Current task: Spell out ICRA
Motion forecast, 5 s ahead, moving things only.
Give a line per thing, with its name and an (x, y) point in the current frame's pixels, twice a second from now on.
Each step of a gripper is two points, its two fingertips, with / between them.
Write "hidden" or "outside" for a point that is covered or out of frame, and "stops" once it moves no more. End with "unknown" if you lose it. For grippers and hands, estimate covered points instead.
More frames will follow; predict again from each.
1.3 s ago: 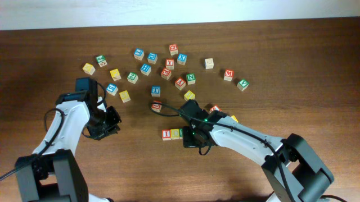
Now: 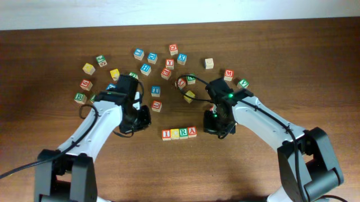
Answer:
robot's left gripper: (145, 127)/(145, 127) (157, 136)/(157, 136) (159, 134)/(159, 134) (159, 133)/(159, 133) (150, 134)/(150, 134) (120, 124)/(147, 117) stops
robot's right gripper: (210, 132)/(210, 132) (201, 132)/(201, 132) (195, 133)/(195, 133) (196, 133)/(196, 133) (202, 135)/(202, 135) (224, 141)/(254, 141) (229, 146)/(259, 145) (250, 130)/(278, 130) (243, 129)/(271, 120) (247, 123)/(275, 118) (250, 123)/(279, 119)

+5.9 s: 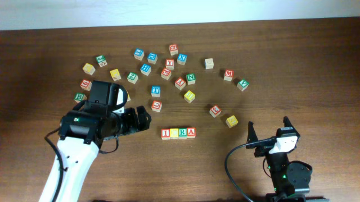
robot's left gripper: (120, 127)/(147, 119) (101, 118)/(131, 115) (89, 129)/(122, 126) (97, 120)/(128, 124) (94, 122)/(126, 125) (91, 129)/(121, 127) stops

